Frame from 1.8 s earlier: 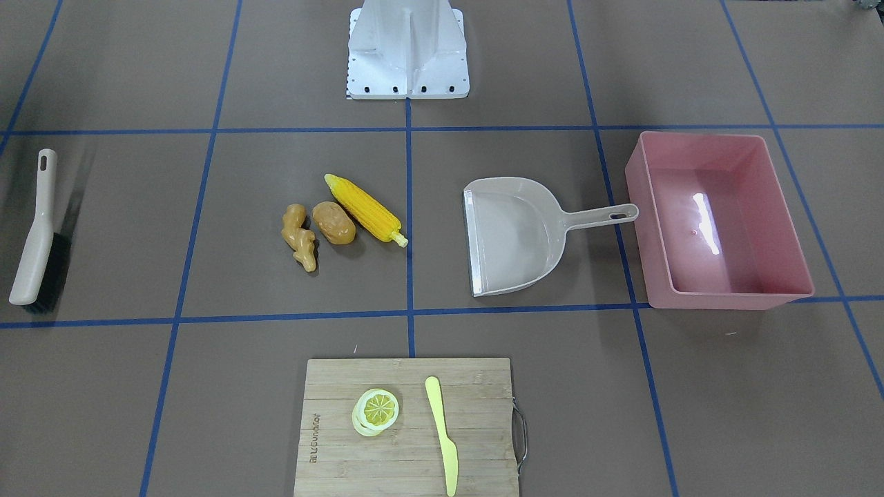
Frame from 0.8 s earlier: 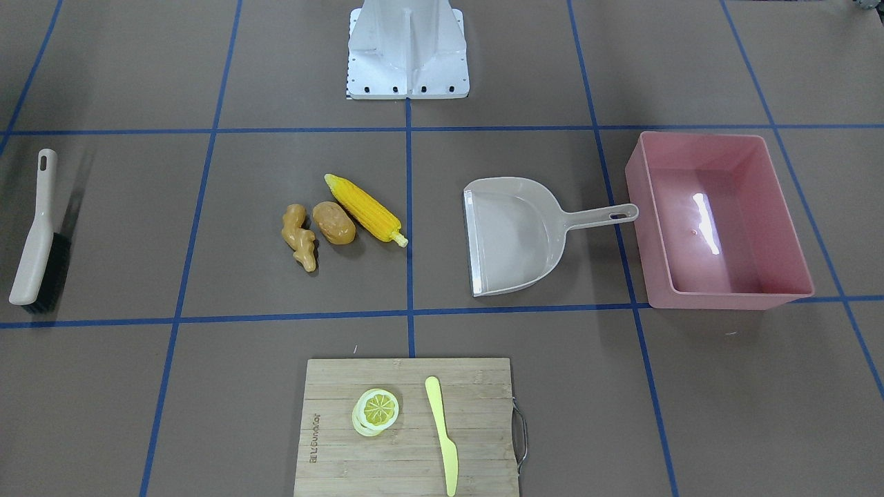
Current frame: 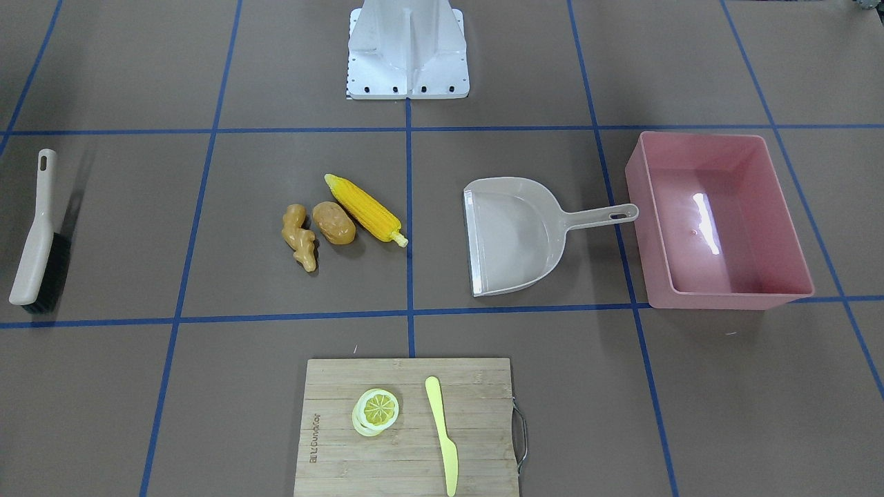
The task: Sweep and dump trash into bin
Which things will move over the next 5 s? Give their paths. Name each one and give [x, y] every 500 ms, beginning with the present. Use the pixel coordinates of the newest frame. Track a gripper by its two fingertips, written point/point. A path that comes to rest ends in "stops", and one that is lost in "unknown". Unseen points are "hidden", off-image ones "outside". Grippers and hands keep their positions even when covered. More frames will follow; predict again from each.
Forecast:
robot's left gripper: outside outside outside [834, 174]/[770, 152] [756, 194]/[698, 162] [642, 201]/[602, 163] [583, 211]/[563, 170] [607, 229]/[589, 187] [621, 246]/[602, 205] [607, 256]/[590, 215] [598, 252]/[587, 225]
robot's right gripper: outside outside outside outside [16, 191]/outside [55, 182]/[3, 178] [65, 183]/[14, 179] [62, 185]/[30, 182] [57, 185]/[42, 184] [56, 182]/[40, 183] [54, 177]/[39, 177]

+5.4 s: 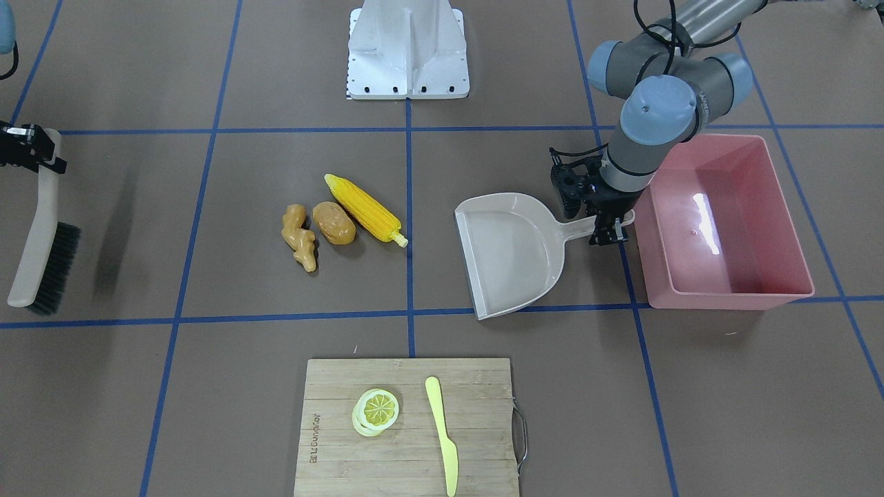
white brush with black bristles: [43, 242] [67, 214] [92, 186] [122, 166] [173, 176] [224, 185] [264, 189] [301, 192] [336, 191] [369, 182] [390, 174]
white dustpan: [518, 250] [496, 242] [473, 234] [455, 227] [452, 223] stops
yellow corn cob: [365, 208] [365, 208] [365, 208] [365, 208] [365, 208] [365, 208] [370, 203] [378, 196] [389, 189] [408, 181] [422, 177]
brown potato: [333, 222] [333, 222] [333, 222] [333, 222] [333, 222] [333, 222] [348, 224] [369, 226] [392, 229] [422, 236] [444, 240]
ginger root: [300, 237] [300, 237] [300, 237] [300, 237] [300, 237] [300, 237] [317, 237] [340, 236] [364, 235] [394, 234] [415, 234]
robot's left gripper: [590, 247]/[584, 231] [567, 250]/[561, 234] [540, 239]/[535, 223] [524, 229]/[521, 214] [517, 225]/[514, 209] stops
robot's right gripper: [69, 170]/[55, 172] [83, 147]/[70, 150] [90, 106]/[78, 109] [127, 94]/[115, 99] [187, 101]/[175, 106] [226, 112]/[214, 117] [259, 135]/[247, 139] [295, 145]/[284, 149] [342, 130]/[330, 134] [376, 117]/[365, 121] [398, 114]/[386, 117]

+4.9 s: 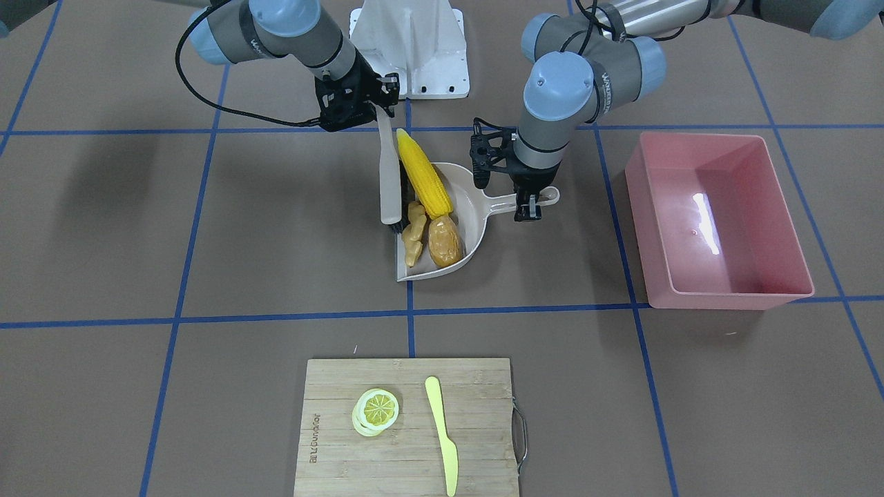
white brush with black bristles: [392, 175] [384, 171] [376, 166] [368, 162] [356, 160] [343, 159] [335, 158] [349, 163] [363, 168] [352, 172] [329, 174]
white dustpan: [447, 218] [447, 218] [447, 218] [446, 218] [442, 221] [438, 224] [435, 227] stops
yellow corn cob: [423, 175] [421, 181] [420, 187] [419, 193] [413, 194] [408, 194] [404, 196] [411, 200] stops
ginger root: [414, 233] [415, 235] [416, 236] [417, 237] [414, 241] [411, 245] [409, 249] stops
robot's left gripper: [515, 225]/[512, 210] [515, 225]/[512, 209] [513, 225]/[511, 210] [514, 228]/[512, 213] [511, 230]/[509, 216] [503, 228]/[499, 213] stops
robot's right gripper: [394, 114]/[382, 117] [399, 113]/[387, 117] [387, 101]/[374, 104] [377, 91]/[364, 94] [357, 94]/[344, 95] [352, 87]/[339, 87] [351, 91]/[338, 91] [364, 99]/[352, 99] [385, 104]/[373, 104] [385, 106]/[372, 105] [371, 104]/[358, 103]

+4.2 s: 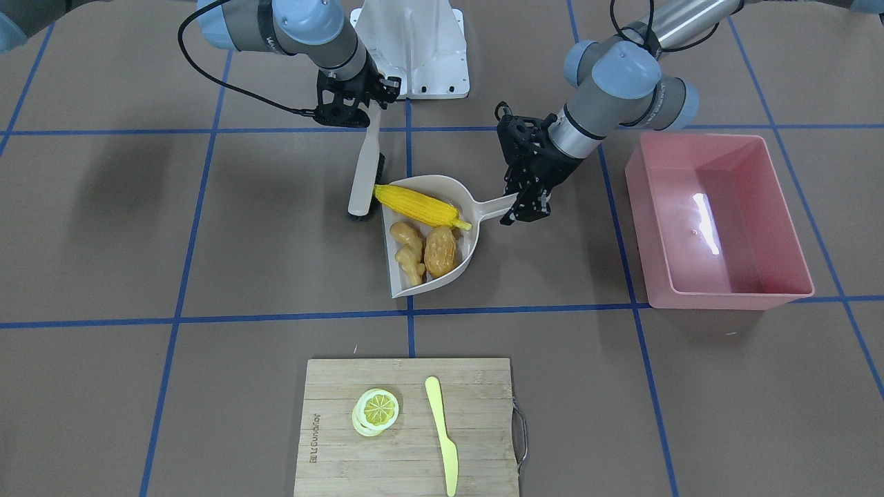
white brush with black bristles: [367, 170] [344, 173] [321, 175] [298, 178] [239, 198] [182, 213] [136, 215] [90, 216] [80, 228] [80, 242] [80, 256]
white dustpan: [435, 231] [435, 231] [434, 231] [434, 231] [451, 231] [483, 229] [552, 221] [621, 212] [686, 194] [750, 174] [814, 153]
yellow corn cob: [420, 207] [416, 207] [412, 207] [408, 207] [421, 203] [447, 198] [506, 191] [565, 184] [632, 175] [701, 165] [770, 156]
brown potato: [441, 251] [441, 252] [442, 253] [442, 254] [468, 255] [509, 252] [583, 238] [657, 224] [722, 203] [785, 180] [848, 157]
ginger root: [409, 253] [407, 253] [406, 253] [405, 253] [428, 254] [467, 253] [542, 246] [616, 239] [688, 224] [758, 206] [828, 188]
robot's left gripper: [500, 230]/[495, 216] [501, 228]/[496, 214] [499, 226]/[493, 212] [504, 229]/[497, 214] [511, 224]/[503, 209] [559, 226]/[546, 211] [624, 208]/[607, 194] [686, 177]/[664, 165] [736, 143]/[712, 133] [778, 119]/[754, 111] [833, 99]/[808, 93]
robot's right gripper: [387, 105]/[374, 104] [382, 105]/[369, 104] [365, 103]/[351, 101] [330, 106]/[317, 104] [270, 121]/[256, 121] [196, 136]/[180, 137] [116, 123]/[100, 124] [93, 140]/[77, 141] [91, 172]/[76, 173] [98, 190]/[83, 191] [102, 194]/[88, 195]

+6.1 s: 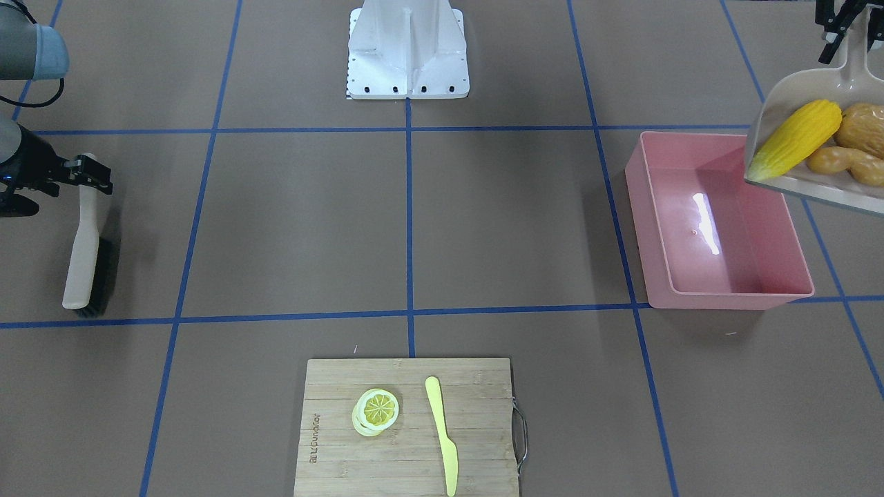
white dustpan: [834, 130] [814, 125] [794, 120] [784, 113] [778, 105] [764, 99] [757, 99] [760, 100] [775, 105] [755, 125] [668, 140]
yellow corn cob: [796, 139] [776, 134] [757, 128] [748, 125] [749, 135] [747, 163] [713, 170] [691, 174] stops
brown potato: [867, 128] [845, 124] [823, 120] [814, 115] [811, 127] [798, 162] [765, 203] [743, 231] stops
ginger root: [849, 164] [827, 160] [805, 155] [795, 152] [776, 174] [727, 235] [725, 252] [724, 264] stops
robot's left gripper: [842, 67]/[818, 63] [824, 59]/[802, 55] [800, 50]/[781, 45] [794, 40]/[775, 36] [797, 30]/[777, 27] [783, 30]/[764, 27] [779, 27]/[760, 24] [773, 22]/[754, 19] [804, 26]/[783, 24] [785, 48]/[762, 42] [707, 70]/[688, 59]
robot's right gripper: [113, 191]/[68, 194] [65, 199]/[14, 199] outside outside outside outside outside outside outside outside outside

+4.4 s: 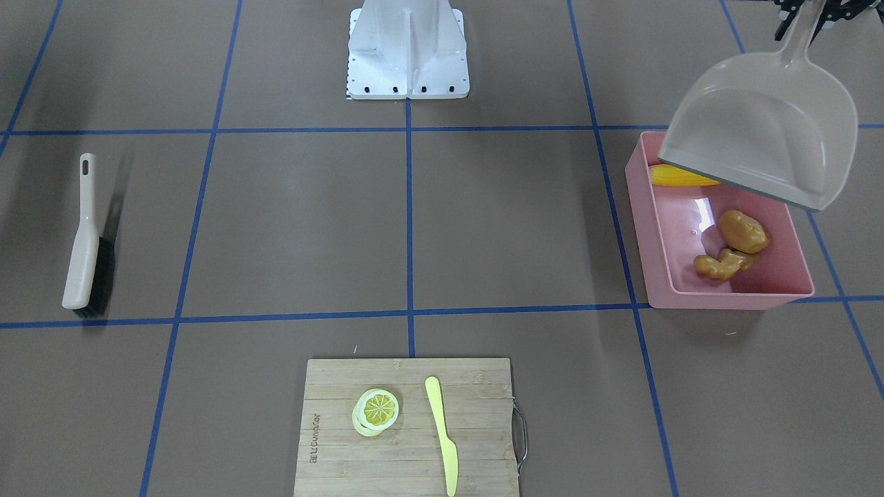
white dustpan: [765, 123] [678, 138] [591, 154] [535, 166] [487, 178] [476, 180] [471, 182] stops
robot's left gripper: [793, 46]/[769, 40] [716, 66]/[696, 55] [662, 123]/[651, 110] [590, 185]/[584, 171] [545, 185]/[543, 172] [538, 179]/[535, 166] [527, 185]/[524, 171] [550, 185]/[541, 154] [652, 201]/[618, 165] [808, 204]/[741, 176] outside/[823, 161]

